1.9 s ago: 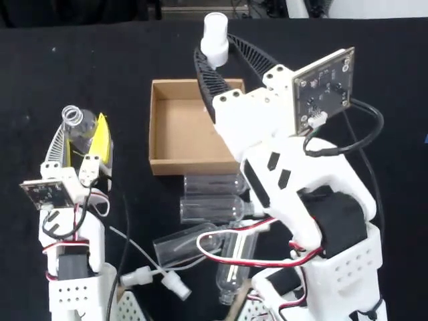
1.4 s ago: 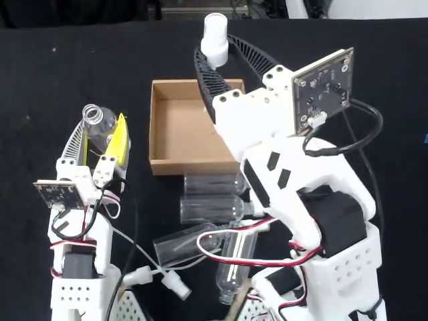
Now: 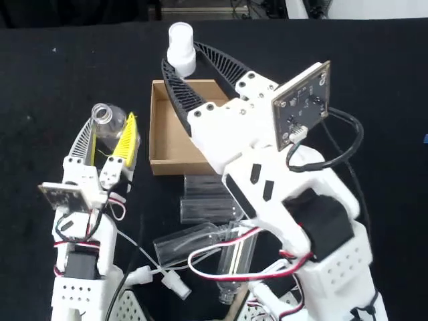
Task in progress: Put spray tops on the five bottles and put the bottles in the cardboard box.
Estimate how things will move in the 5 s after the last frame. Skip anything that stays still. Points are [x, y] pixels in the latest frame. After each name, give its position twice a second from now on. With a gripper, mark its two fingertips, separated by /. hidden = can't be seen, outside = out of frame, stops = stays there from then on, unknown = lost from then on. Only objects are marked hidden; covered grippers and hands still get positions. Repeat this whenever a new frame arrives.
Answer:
clear plastic bottle: [111, 126] [105, 124] [102, 116] [154, 165] [199, 247] [206, 254] [187, 215] [152, 154] [132, 137] [128, 133] [124, 129]
white spray top: [181, 51] [192, 47] [198, 49] [198, 49] [200, 49] [200, 49] [197, 52] [192, 58] [177, 55] stops
clear plastic bottle: [215, 209] [215, 209] [215, 209] [215, 209] [210, 210] [205, 209] stops
clear plastic bottle: [190, 245] [190, 245] [190, 245] [190, 245] [206, 278] [205, 282] [203, 280] stops
clear plastic bottle: [236, 260] [236, 260] [236, 260] [236, 260] [240, 268] stops
white spray top: [169, 279] [169, 279] [169, 279] [169, 279] [164, 308] [167, 307] stops
white spray top: [145, 275] [145, 275] [145, 275] [145, 275] hidden hidden hidden [140, 286] stops
white spray top: [249, 227] [249, 227] [249, 227] [249, 227] [242, 223] stops
left gripper: [92, 116]/[132, 112] [86, 115]/[126, 109] [76, 110]/[120, 103] [142, 160]/[179, 166] [188, 235]/[210, 258] [194, 241]/[217, 266] [174, 205]/[204, 222] [140, 147]/[176, 151] [117, 126]/[156, 127] [113, 121]/[151, 121] [108, 116]/[148, 114]
right gripper: [164, 60]/[193, 43] [173, 52]/[210, 37] [177, 51]/[217, 43] [177, 51]/[217, 43] [179, 51]/[219, 43] [179, 51]/[219, 43] [176, 56]/[215, 46] [172, 62]/[209, 51] [159, 60]/[192, 49] [156, 58]/[188, 48] [159, 57]/[191, 47]

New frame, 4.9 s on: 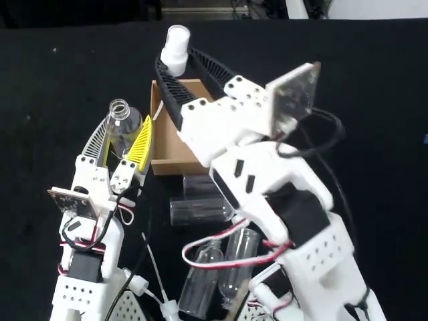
clear plastic bottle: [124, 129] [124, 129] [124, 129] [124, 129] [124, 129] [124, 129] [123, 128] [123, 128] [124, 130] [124, 130] [126, 114]
white spray top: [174, 54] [183, 48] [166, 51] [131, 40] [126, 26] [117, 42] [113, 70] [110, 101] [113, 103] [112, 104] [111, 89]
left gripper: [108, 116]/[148, 114] [108, 116]/[148, 114] [108, 116]/[148, 114] [108, 116]/[148, 114] [108, 116]/[148, 114] [107, 115]/[148, 114] [106, 114]/[147, 113] [106, 114]/[147, 113] [107, 116]/[148, 115] [106, 118]/[148, 116] [106, 101]/[149, 98]
right gripper: [158, 58]/[189, 48] [165, 53]/[199, 42] [146, 56]/[185, 43] [114, 47]/[146, 30] [108, 33]/[141, 14] [100, 51]/[130, 32] [99, 78]/[126, 58] [114, 101]/[149, 78] [212, 91]/[243, 98] [273, 136]/[301, 134] [273, 137]/[300, 137]

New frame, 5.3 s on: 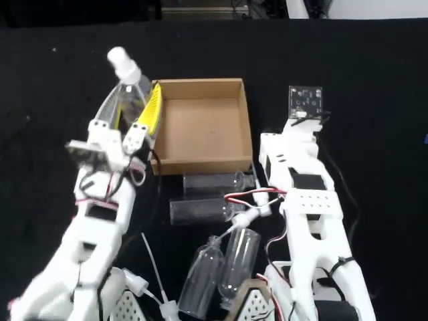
clear plastic bottle: [136, 99] [140, 96] [144, 93] [148, 90] [142, 86] [137, 89] [134, 99] [134, 101] [134, 103] [134, 102] [142, 101]
white spray top: [125, 68] [130, 67] [136, 67] [141, 66] [134, 63] [127, 67] [125, 76] [125, 78] [126, 80] [125, 79] [135, 73]
cardboard box: [201, 127] [200, 127] [200, 126] [199, 126] [200, 127] [200, 127] [198, 128] [194, 130] [189, 133] [187, 137] [188, 141]
clear plastic bottle: [205, 211] [205, 211] [205, 211] [205, 211] [205, 211] [205, 211] [204, 213] [203, 218] [202, 223] [201, 228] [201, 230]
clear plastic bottle: [217, 183] [217, 183] [217, 183] [217, 183] [217, 183] [217, 183] [216, 184] [214, 188] [213, 191] [212, 196] [212, 199]
left gripper: [121, 83]/[158, 82] [126, 80]/[161, 80] [130, 78]/[164, 77] [135, 76]/[167, 74] [128, 72]/[161, 70] [122, 76]/[156, 73] [119, 86]/[154, 83] [119, 88]/[154, 86] [120, 90]/[154, 88] [120, 88]/[154, 87] [128, 85]/[162, 84]
right gripper: [271, 131]/[300, 134] [271, 131]/[300, 134] [271, 131]/[300, 134] [271, 131]/[300, 134] [272, 128]/[300, 131] [259, 121]/[289, 127] [237, 119]/[267, 126] [235, 130]/[258, 132] [232, 141]/[248, 137] [231, 147]/[244, 141] [231, 144]/[245, 139]

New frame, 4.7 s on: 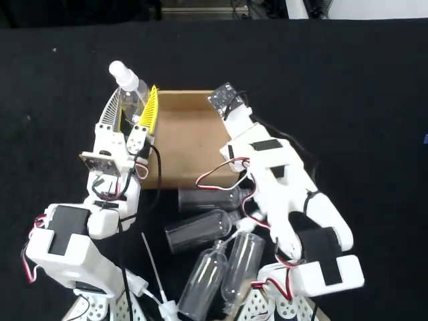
clear plastic bottle: [134, 101] [147, 100] [148, 102] [150, 103] [151, 105] [153, 105] [155, 105] [157, 106] [158, 107] [154, 107] [153, 107]
white spray top: [125, 78] [141, 70] [142, 73] [144, 76] [145, 78] [148, 78] [152, 78] [161, 82] [167, 84] [159, 78] [156, 78]
left gripper: [120, 87]/[154, 85] [134, 84]/[167, 84] [136, 86]/[167, 85] [137, 88]/[168, 87] [139, 90]/[168, 89] [141, 89]/[171, 90] [143, 88]/[174, 91] [144, 87]/[180, 92] [145, 86]/[183, 92] [143, 86]/[175, 89] [141, 86]/[173, 89]
right gripper: [231, 148]/[243, 142] [231, 142]/[246, 136] [243, 143]/[258, 138] [254, 144]/[269, 140] [265, 146]/[281, 142] stops

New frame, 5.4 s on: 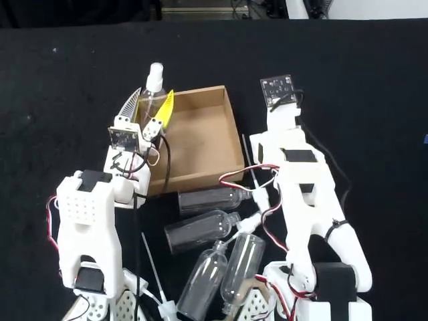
clear plastic bottle: [152, 108] [148, 116] stops
white spray top: [154, 80] [144, 92] stops
left gripper: [140, 88]/[173, 90] [136, 90]/[177, 95] [136, 91]/[177, 94] [135, 91]/[177, 94] [136, 90]/[177, 95] [136, 90]/[175, 95] [132, 102]/[172, 108] [115, 122]/[157, 128] [83, 138]/[126, 143] [69, 151]/[112, 155] [84, 158]/[126, 160]

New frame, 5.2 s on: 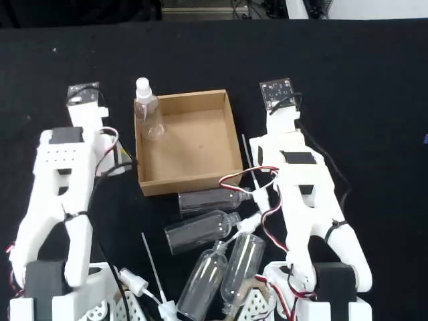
clear plastic bottle: [201, 231] [201, 231] [201, 231] [201, 231] [201, 231] [192, 233] [182, 234] [173, 236] [137, 227] [101, 220] [70, 203]
left gripper: [90, 160]/[131, 162] [97, 199]/[127, 211] [175, 219]/[190, 246] [177, 223]/[190, 250] [179, 226]/[191, 255] [169, 227]/[179, 256] [160, 228]/[168, 257] [150, 229]/[156, 258] [109, 222]/[116, 253] [72, 219]/[86, 249] [51, 211]/[74, 232]
right gripper: [265, 148]/[281, 145] [265, 148]/[281, 145] [274, 148]/[290, 145] [274, 148]/[290, 145] [275, 148]/[291, 144] [275, 148]/[291, 144] [275, 148]/[291, 144] [275, 148]/[291, 144] [275, 148]/[291, 144] [275, 148]/[291, 144] [255, 148]/[271, 145]

